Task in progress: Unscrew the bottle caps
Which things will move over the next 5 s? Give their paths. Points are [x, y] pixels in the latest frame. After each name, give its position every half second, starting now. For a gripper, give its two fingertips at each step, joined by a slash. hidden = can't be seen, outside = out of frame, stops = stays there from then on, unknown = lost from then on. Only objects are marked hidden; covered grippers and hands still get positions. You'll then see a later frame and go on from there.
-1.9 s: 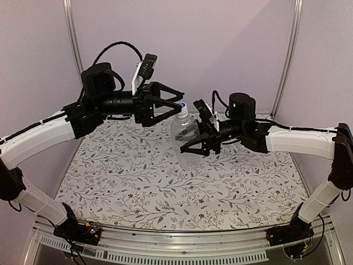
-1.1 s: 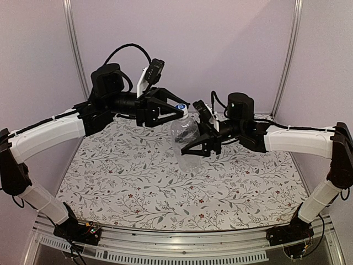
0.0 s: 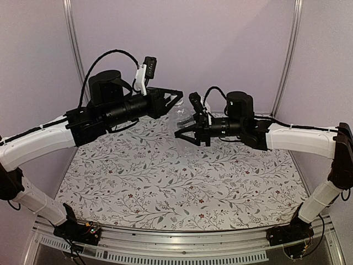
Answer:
clear unlabeled plastic bottle: [183, 128] [183, 129] [184, 135] [185, 137] [186, 140] [185, 141] [184, 141] [183, 139] [179, 128] [179, 128] [179, 131]
white cap with blue top: [178, 98] [176, 100] [177, 104] [180, 104] [180, 108] [180, 108] [178, 108] [177, 107] [174, 97] [173, 98] [173, 101]
robot's left gripper: [176, 93]/[181, 94] [176, 95]/[187, 98] [173, 92]/[182, 100] [173, 91]/[174, 103] [178, 97]/[172, 110] [182, 104]/[176, 114] [182, 105]/[176, 114] [181, 106]/[178, 110] [174, 93]/[178, 95] [170, 94]/[175, 95] [172, 94]/[183, 97]
robot's right gripper: [176, 133]/[179, 125] [176, 135]/[178, 127] [178, 143]/[177, 135] [181, 146]/[177, 137] [182, 150]/[177, 141] [182, 151]/[176, 143] [180, 151]/[174, 143] [179, 152]/[174, 143] [172, 134]/[173, 126] [173, 133]/[175, 126] [173, 140]/[173, 132]

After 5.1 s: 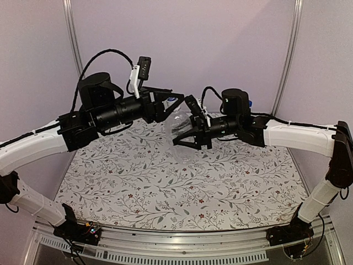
clear unlabeled plastic bottle: [179, 132] [182, 140] [183, 145] [183, 146] [182, 146] [181, 146] [177, 139] [181, 136] [192, 131] [195, 130] [196, 130]
white cap with blue top: [173, 102] [175, 108] [176, 112] [175, 114] [175, 114] [174, 114] [162, 100] [150, 104] [145, 143] [152, 165] [153, 174]
robot's left gripper: [171, 93]/[184, 98] [170, 92]/[171, 106] [182, 103]/[176, 115] [182, 106]/[176, 116] [181, 110]/[177, 117] [178, 111]/[176, 116] [166, 91]/[169, 92] [145, 97]/[150, 98] [144, 139]/[149, 140] [150, 164]/[156, 166] [152, 171]/[158, 173]
robot's right gripper: [174, 141]/[173, 133] [179, 152]/[174, 144] [179, 156]/[173, 148] [179, 158]/[173, 150] [179, 158]/[173, 150] [177, 157]/[172, 149] [171, 146]/[171, 138] [175, 148]/[175, 141] [187, 135]/[188, 127] [189, 137]/[190, 129] [189, 137]/[190, 129]

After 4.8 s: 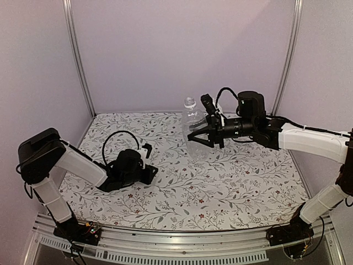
clear unlabeled plastic bottle: [195, 130] [196, 130] [196, 132] [193, 138] [189, 142] [186, 144] [184, 146] [178, 144] [165, 139] [152, 138] [153, 141]
robot's left gripper: [152, 168]/[157, 170] [152, 172]/[159, 174] [149, 160]/[162, 164] [154, 116]/[166, 125] [174, 112]/[179, 123] [179, 118]/[181, 126] [181, 121]/[183, 126] [179, 120]/[180, 125] [156, 110]/[161, 113] [147, 117]/[153, 118] [150, 123]/[156, 124]
robot's right gripper: [189, 136]/[190, 129] [189, 136]/[191, 129] [190, 139]/[191, 132] [189, 145]/[189, 138] [180, 153]/[178, 145] [179, 156]/[177, 148] [179, 156]/[177, 148] [179, 160]/[177, 143] [194, 131]/[203, 118] [209, 110]/[227, 102] [213, 110]/[232, 103]

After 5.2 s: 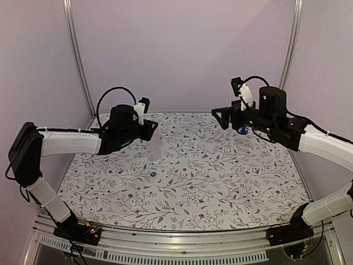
Pepsi bottle with blue label: [244, 125] [244, 125] [244, 125] [244, 125] [244, 125] [243, 124] [239, 122] [220, 126] [195, 137] [188, 141] [185, 142]
blue bottle cap: hidden hidden hidden hidden hidden hidden hidden [231, 101] [209, 104] [202, 106] [197, 106]
robot's left gripper: [150, 123]/[156, 124] [143, 122]/[159, 126] [133, 113]/[152, 115] [127, 109]/[146, 112] [128, 109]/[146, 111] [127, 109]/[146, 112] [126, 111]/[144, 114] [151, 111]/[167, 121] [176, 126]/[188, 143] [187, 129]/[196, 146] [191, 133]/[197, 147]
robot's right gripper: [213, 111]/[232, 104] [212, 114]/[231, 106] [231, 101]/[252, 98] [244, 95]/[263, 93] [244, 104]/[255, 103] [245, 105]/[252, 104] [245, 104]/[250, 104] [224, 100]/[228, 98] [207, 108]/[207, 106] [199, 111]/[198, 108] [195, 112]/[194, 110]

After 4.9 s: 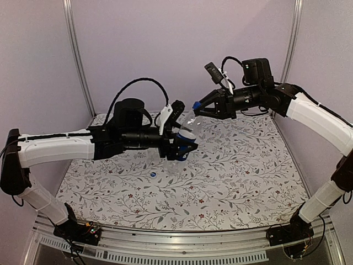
Pepsi bottle with blue label: [185, 141] [185, 143] [183, 144] [183, 144] [183, 142] [184, 142] [184, 143] [185, 145] [184, 154] [182, 150] [179, 139]
blue bottle cap: [197, 106] [196, 107] [193, 108] [189, 107] [188, 103] [189, 104] [189, 105] [189, 109] [188, 121] [185, 118] [181, 108]
robot's left gripper: [190, 133]/[197, 147] [191, 136]/[196, 146] [188, 140]/[192, 147] [187, 136]/[191, 142] [188, 134]/[192, 140] [190, 135]/[194, 142] [190, 135]/[194, 142] [190, 137]/[193, 144] [191, 150]/[191, 159] [188, 142]/[190, 150] [183, 133]/[188, 139]
robot's right gripper: [195, 112]/[194, 109] [195, 113]/[194, 110] [193, 113]/[194, 105] [193, 96]/[198, 91] [183, 102]/[188, 98] [183, 103]/[185, 100] [184, 104]/[185, 102] [183, 107]/[184, 104] [187, 122]/[182, 117] [184, 113]/[181, 102] [176, 96]/[183, 90]

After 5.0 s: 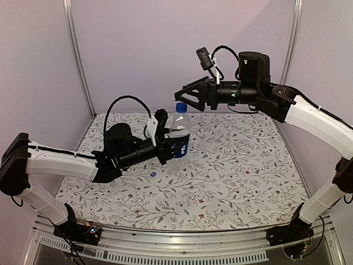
Pepsi bottle with blue label: [179, 139] [178, 137] [177, 137] [178, 139] [179, 144] [181, 148] [179, 139] [175, 133] stops
blue bottle cap: [181, 108] [179, 106] [180, 106] [180, 108] [182, 113] [185, 116] [181, 107] [177, 101] stops
robot's left gripper: [183, 133]/[188, 139] [180, 128]/[186, 135] [180, 129]/[186, 135] [180, 130]/[186, 136] [186, 139]/[188, 147] [189, 143]/[189, 152] [182, 131]/[186, 137] [177, 126]/[183, 131] stops
robot's right gripper: [176, 96]/[183, 90] [175, 102]/[181, 96] [173, 107]/[177, 102] [173, 108]/[176, 104] [179, 117]/[177, 112] [185, 122]/[179, 114] [183, 91]/[187, 83] [166, 96]/[178, 91] [168, 99]/[175, 96] stops

